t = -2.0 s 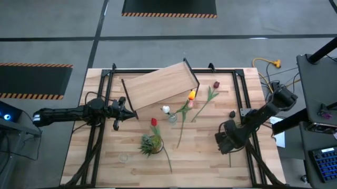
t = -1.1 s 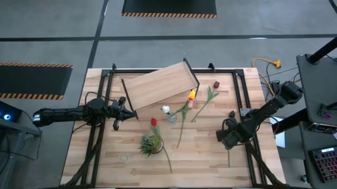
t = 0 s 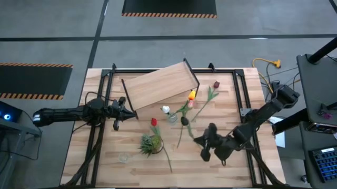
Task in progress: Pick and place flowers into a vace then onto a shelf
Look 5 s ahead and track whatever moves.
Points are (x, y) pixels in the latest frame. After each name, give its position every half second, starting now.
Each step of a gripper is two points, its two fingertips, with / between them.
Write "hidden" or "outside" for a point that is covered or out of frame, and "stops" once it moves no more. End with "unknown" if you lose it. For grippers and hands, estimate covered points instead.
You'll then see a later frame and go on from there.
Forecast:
black tulip: (194, 137) (184, 124) (178, 109) (174, 104) (173, 104) (174, 105) (175, 107) (175, 112) (174, 117) (177, 116) (179, 114)
robot's right gripper: (193, 140)/(193, 140) (185, 125)/(185, 125) (174, 113)/(174, 113) (169, 105)/(169, 105) (169, 106)/(169, 106) (171, 109)/(171, 109) (172, 111)/(172, 110) (170, 113)/(174, 107) (171, 121)/(176, 111) (174, 122)/(179, 112) (185, 104)/(193, 98)

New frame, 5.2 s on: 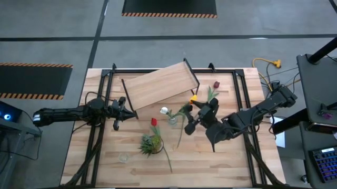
burgundy tulip: (207, 100) (207, 100) (207, 100) (207, 100) (207, 100) (207, 100) (207, 100) (208, 100) (212, 103) (217, 109) (212, 108)
robot's right gripper: (183, 108)/(190, 100) (192, 96)/(203, 90) (207, 91)/(216, 89) (209, 100)/(219, 101) (208, 98)/(217, 99) (208, 96)/(217, 99) (205, 94)/(214, 96) (209, 98)/(215, 98) (213, 99)/(214, 99) (216, 103)/(216, 103) (209, 102)/(210, 102)

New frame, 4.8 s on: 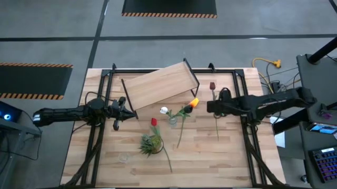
burgundy tulip: (215, 109) (209, 107) (197, 130) (184, 128) (172, 125) (159, 123) (159, 128) (162, 127) (166, 124) (164, 122) (162, 115)
robot's left gripper: (136, 115)/(136, 115) (136, 115)/(136, 115) (136, 115)/(136, 115) (132, 118)/(132, 119) (126, 116)/(122, 123) (145, 121)/(138, 131) (163, 127)/(155, 137) (165, 131)/(157, 141) (164, 122)/(159, 133) (168, 119)/(163, 131) (167, 119)/(162, 131)
robot's right gripper: (213, 102)/(214, 102) (206, 104)/(206, 104) (192, 128)/(192, 128) (177, 132)/(177, 132) (163, 118)/(163, 118) (159, 117)/(159, 117) (159, 121)/(159, 121) (159, 122)/(159, 121) (162, 122)/(162, 121) (160, 119)/(160, 119) (159, 113)/(159, 113)

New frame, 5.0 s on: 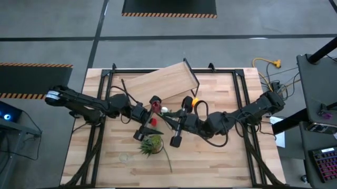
burgundy tulip: (162, 115) (161, 116) (161, 115) (162, 112) (165, 112) (154, 108) (139, 111) (138, 122) (143, 138) (144, 145) (144, 148)
robot's left gripper: (167, 119)/(162, 131) (168, 118)/(165, 126) (167, 120)/(167, 120) (162, 118)/(162, 118) (156, 112)/(156, 112) (150, 107)/(150, 107) (136, 112)/(136, 112) (135, 123)/(135, 123) (141, 140)/(141, 140) (144, 153)/(144, 153) (142, 150)/(142, 151)
robot's right gripper: (159, 113)/(159, 113) (159, 110)/(159, 110) (158, 112)/(158, 112) (171, 121)/(173, 113) (188, 133)/(189, 124) (196, 136)/(197, 129) (197, 131)/(198, 125) (197, 124)/(198, 117) stops

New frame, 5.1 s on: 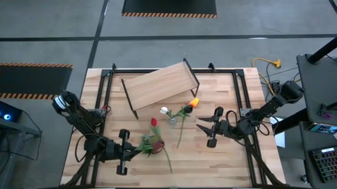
robot's left gripper: (142, 150)/(142, 150) (142, 150)/(142, 150) (142, 150)/(142, 150) (144, 153)/(144, 153) (143, 151)/(143, 151) (140, 154)/(140, 154) (137, 154)/(137, 156) (128, 147)/(125, 155) (121, 141)/(119, 150) (119, 130)/(119, 139) (120, 131)/(119, 140)
robot's right gripper: (196, 124)/(198, 119) (196, 124)/(198, 119) (196, 124)/(197, 119) (196, 124)/(197, 119) (196, 124)/(197, 120) (196, 124)/(197, 120) (196, 124)/(197, 120) (196, 123)/(197, 120) (196, 123)/(197, 120) (194, 128)/(196, 120) (190, 127)/(192, 122)

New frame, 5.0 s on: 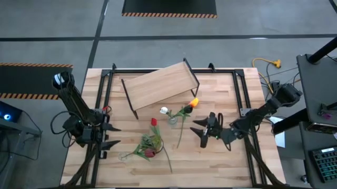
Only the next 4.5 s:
burgundy tulip: (140, 153) (140, 153) (140, 153) (140, 153) (139, 152) (139, 151) (138, 149) (130, 148) (126, 144) (126, 143)
robot's left gripper: (120, 131)/(119, 140) (122, 135)/(122, 146) (128, 143)/(127, 158) (132, 143)/(132, 159) (136, 145)/(137, 160) (138, 143)/(140, 156) (139, 147)/(139, 150) (131, 150)/(131, 150) (129, 143)/(129, 143) (129, 143)/(129, 143)
robot's right gripper: (190, 127)/(192, 122) (182, 133)/(185, 127) stops

